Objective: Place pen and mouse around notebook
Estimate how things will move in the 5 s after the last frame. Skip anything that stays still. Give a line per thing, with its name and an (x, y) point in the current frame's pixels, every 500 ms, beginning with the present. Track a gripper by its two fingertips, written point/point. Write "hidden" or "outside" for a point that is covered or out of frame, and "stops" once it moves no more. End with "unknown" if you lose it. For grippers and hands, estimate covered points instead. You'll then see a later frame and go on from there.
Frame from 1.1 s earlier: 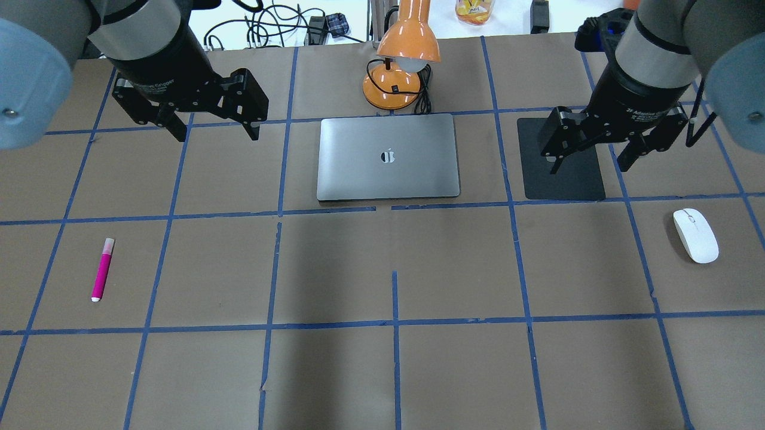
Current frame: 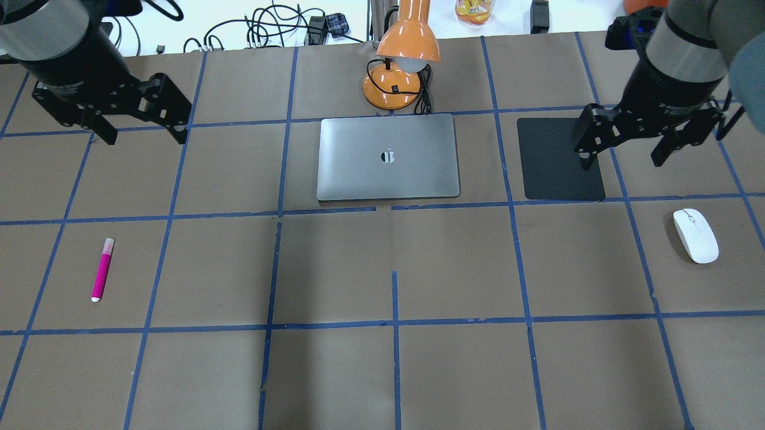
pink pen: (103, 270) (103, 270) (103, 270) (103, 270) (103, 270) (103, 270) (138, 259) (181, 245) (229, 235) (316, 251) (363, 264)
white computer mouse: (696, 235) (696, 235) (696, 235) (696, 235) (696, 235) (696, 235) (697, 235) (700, 234) (700, 230) (673, 197) (615, 168)
robot's left gripper: (118, 141)/(182, 140) (76, 195)/(127, 194) (82, 252)/(126, 254) (93, 268)/(133, 270) (86, 272)/(124, 272) (94, 275)/(116, 275) (101, 275)/(111, 274) (138, 257)/(149, 254) (233, 242)/(242, 234) (321, 260)/(326, 250) (370, 271)/(373, 260)
robot's right gripper: (586, 166)/(652, 162) (676, 166)/(737, 162) (697, 192)/(750, 186) (692, 215)/(737, 208) (680, 225)/(722, 219) (673, 232)/(714, 226) (673, 235)/(708, 230) (676, 235)/(703, 231) (682, 229)/(708, 226) (653, 193)/(680, 189) (592, 163)/(619, 162)

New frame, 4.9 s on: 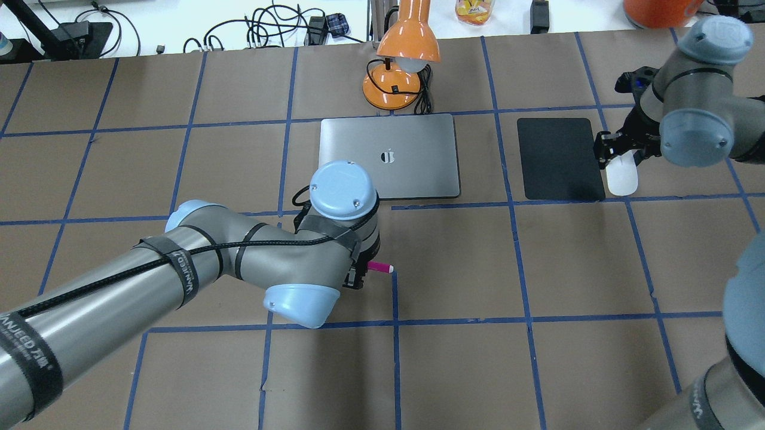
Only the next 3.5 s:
pink pen: (360, 264) (376, 265) (391, 265) stops
white computer mouse: (620, 170) (590, 163) (562, 156) stops
robot's left gripper: (360, 271)/(363, 260) (393, 270)/(395, 259) (394, 269)/(396, 258) (382, 263)/(393, 232) (325, 226)/(364, 194) (236, 189)/(294, 178) (183, 181)/(242, 186) (185, 175)/(245, 178)
robot's right gripper: (602, 168)/(630, 167) (555, 151)/(581, 152) (543, 153)/(569, 155) (542, 152)/(568, 154) (541, 142)/(582, 145) (550, 129)/(599, 133) (547, 142)/(607, 148) (553, 153)/(618, 159)

